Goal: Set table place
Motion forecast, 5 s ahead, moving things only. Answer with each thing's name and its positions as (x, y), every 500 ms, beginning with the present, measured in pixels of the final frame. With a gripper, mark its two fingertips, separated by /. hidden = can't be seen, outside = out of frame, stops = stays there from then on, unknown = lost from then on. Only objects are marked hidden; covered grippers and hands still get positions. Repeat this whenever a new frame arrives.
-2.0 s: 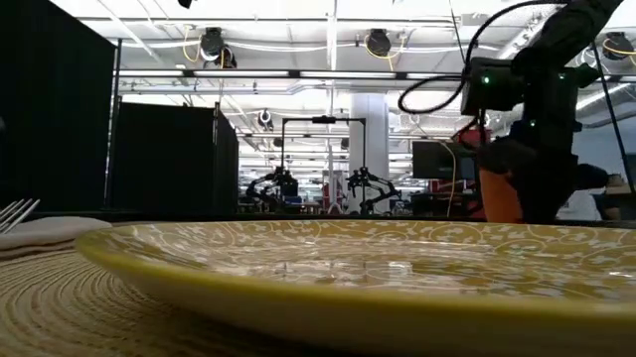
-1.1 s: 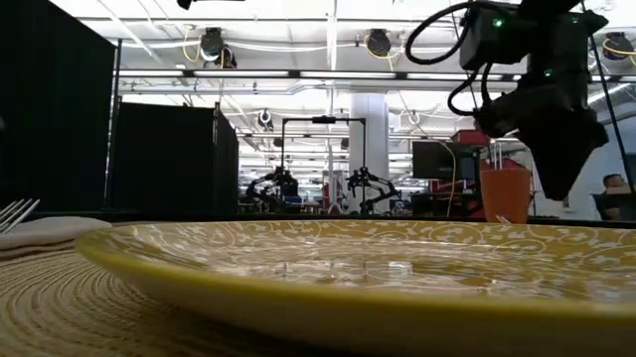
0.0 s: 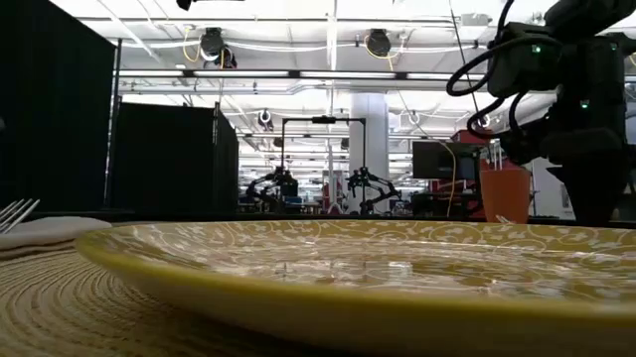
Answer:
metal utensil: (555, 229) (555, 229) (552, 209) (552, 180) hidden hidden hidden hidden hidden hidden hidden
left gripper: outside outside outside outside (243, 2)/(240, 4) (243, 1)/(240, 3) (243, 0)/(240, 2) (243, 0)/(240, 2) (251, 8)/(248, 11) (264, 21)/(260, 25) (276, 34)/(272, 40)
right gripper: (599, 231)/(588, 228) (595, 231)/(589, 229) (596, 211)/(591, 210) (597, 183)/(591, 182) outside outside outside outside outside outside (505, 140)/(497, 140)

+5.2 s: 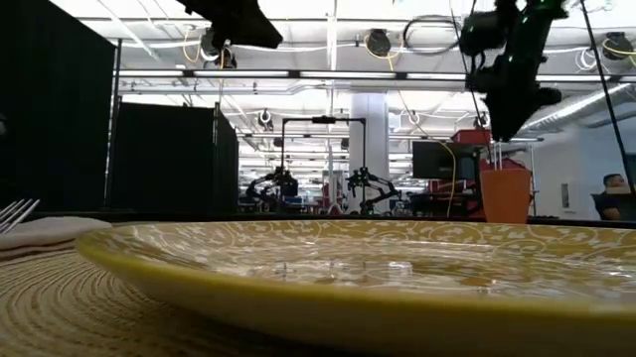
orange cup: (505, 197) (505, 197) (503, 197) (493, 163) (477, 152) (468, 173) (475, 182) (479, 188) stops
left gripper: (281, 39)/(276, 46) (280, 44)/(275, 51) (278, 48)/(273, 55) (275, 52)/(271, 59) (274, 51)/(270, 59) (276, 46)/(271, 56) (276, 47)/(271, 56) (275, 47)/(270, 56) (272, 31)/(268, 41) (270, 19)/(266, 29) outside
right gripper: (505, 140)/(497, 140) (511, 171)/(501, 171) (507, 192)/(501, 190) (496, 160)/(491, 159) (480, 146)/(475, 144) (471, 165)/(466, 163) (477, 175)/(472, 173) (480, 180)/(472, 178) (474, 130)/(467, 131) (468, 89)/(463, 93) outside

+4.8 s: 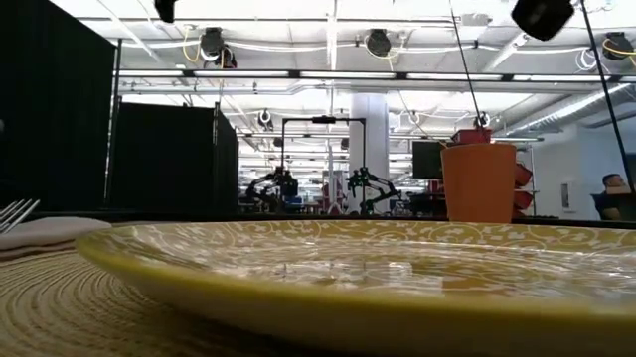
left gripper: outside (215, 4)/(213, 13) (191, 4)/(190, 13) (171, 24)/(172, 35) (170, 46)/(171, 56) (169, 68)/(171, 76) (169, 85)/(170, 93) stops
right gripper: outside outside outside outside outside outside (502, 85)/(486, 99) (515, 88)/(495, 102) (528, 91)/(504, 105) (538, 93)/(512, 107) (538, 93)/(512, 107)

